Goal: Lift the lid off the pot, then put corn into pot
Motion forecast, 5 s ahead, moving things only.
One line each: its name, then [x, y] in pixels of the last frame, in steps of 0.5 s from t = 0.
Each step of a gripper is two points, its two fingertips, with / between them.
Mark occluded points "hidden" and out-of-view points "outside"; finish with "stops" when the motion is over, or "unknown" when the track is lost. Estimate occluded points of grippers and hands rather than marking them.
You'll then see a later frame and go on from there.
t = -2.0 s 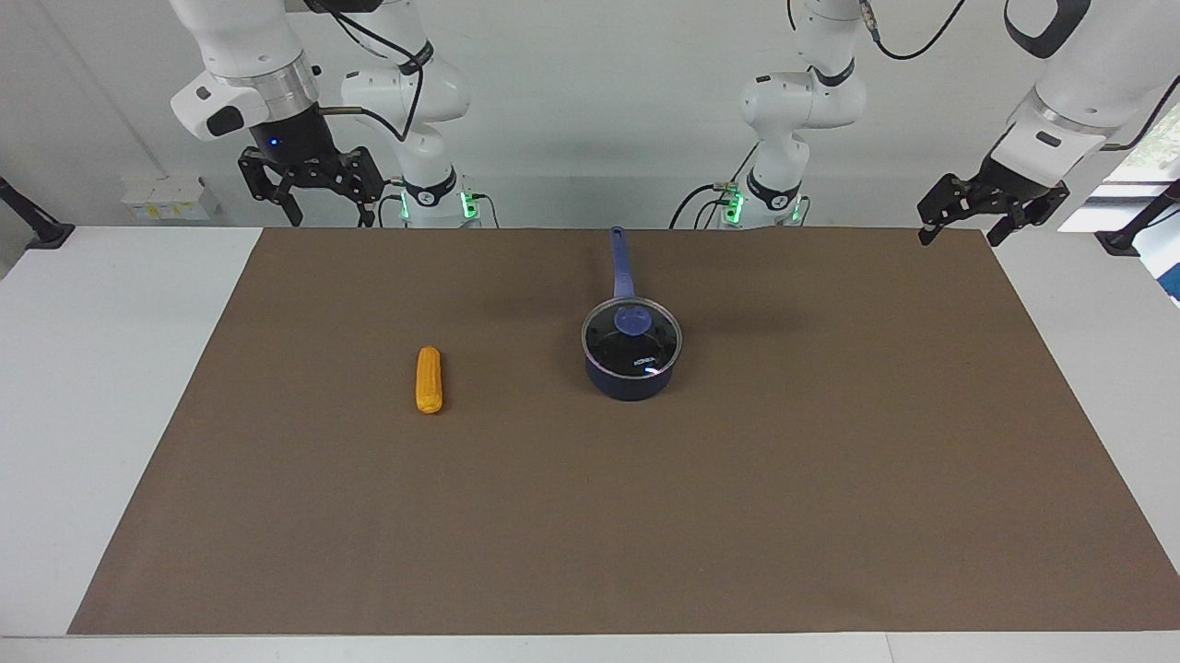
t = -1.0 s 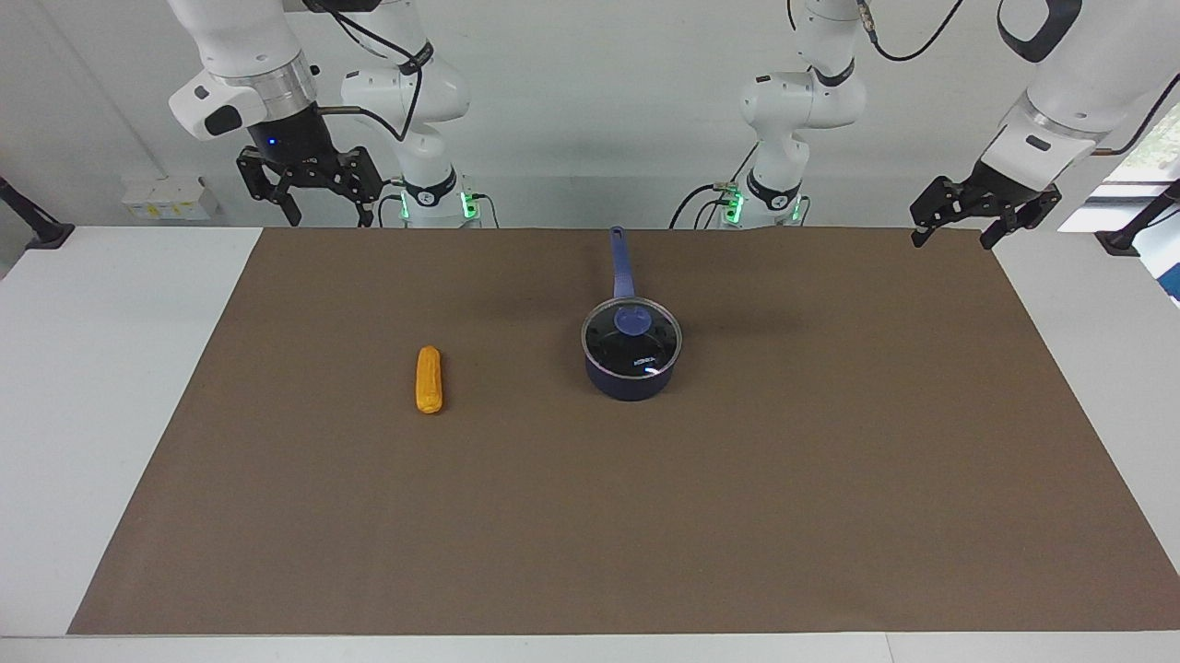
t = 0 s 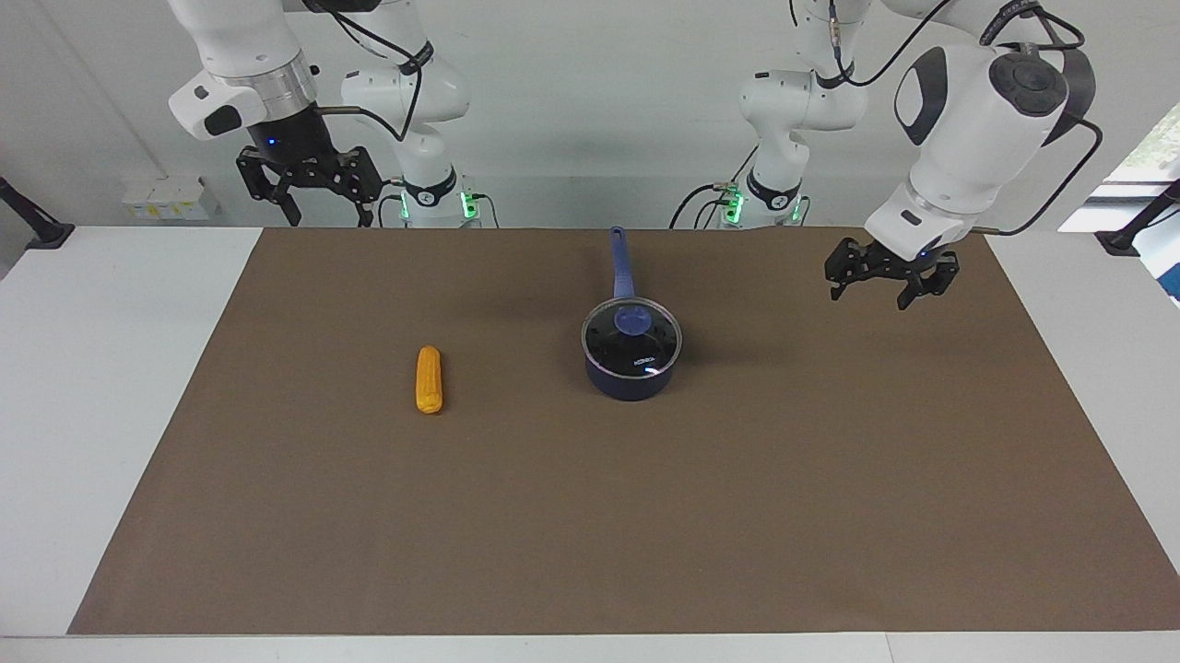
glass lid with blue knob: [631, 335] [631, 335] [631, 335] [631, 335] [631, 335] [631, 335] [631, 335] [629, 334] [629, 335] [667, 344] [741, 361]
robot's left gripper: [839, 296]/[901, 304] [768, 324]/[826, 338] [678, 321]/[732, 332] [615, 316]/[668, 323] [601, 324]/[652, 329] [608, 328]/[658, 331] [609, 327]/[659, 330] [614, 330]/[651, 332] [616, 332]/[646, 332] [654, 338]/[685, 336] [731, 355]/[763, 354]
robot's right gripper: [298, 220]/[365, 221] [298, 220]/[365, 222] [295, 220]/[362, 222] [295, 220]/[361, 222] [297, 228]/[363, 229] [312, 275]/[375, 277] [345, 345]/[403, 346] [377, 381]/[431, 376] [402, 397]/[453, 390] [416, 398]/[436, 395] [415, 399]/[436, 395]

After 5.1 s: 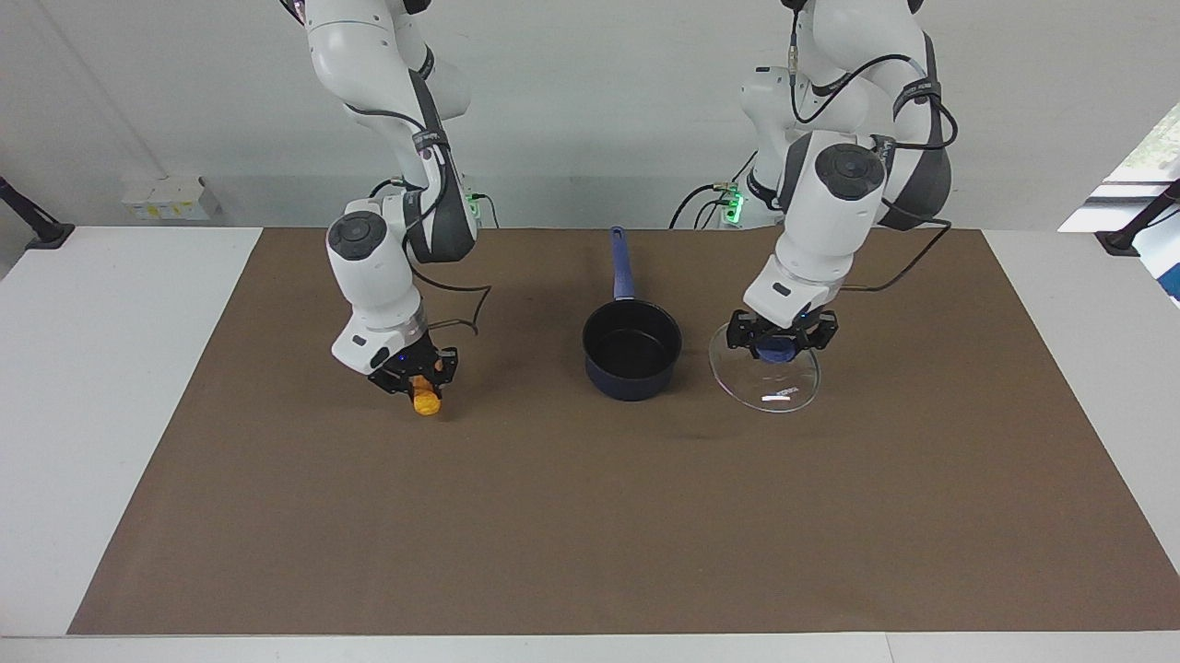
glass lid with blue knob: [765, 367] [850, 376] [901, 376] [922, 378] [913, 382] stops
yellow corn cob: [422, 385] [494, 365] [572, 331] [611, 328] [627, 341] [633, 349] stops
robot's left gripper: [756, 359]/[789, 360] [838, 367]/[872, 372] [904, 367]/[938, 373] [919, 371]/[950, 377] [902, 375]/[938, 381] [908, 382]/[963, 388] [893, 372]/[951, 371] [918, 316]/[980, 315] [922, 270]/[984, 270] [924, 243]/[986, 243] [922, 243]/[984, 243]
robot's right gripper: [416, 399]/[437, 395] [487, 379]/[509, 375] [574, 335]/[596, 332] [604, 338]/[625, 336] [623, 350]/[644, 349] [614, 353]/[652, 351] [609, 348]/[659, 344] [512, 317]/[571, 319] [393, 276]/[453, 281] [330, 260]/[395, 264] [308, 243]/[377, 244]

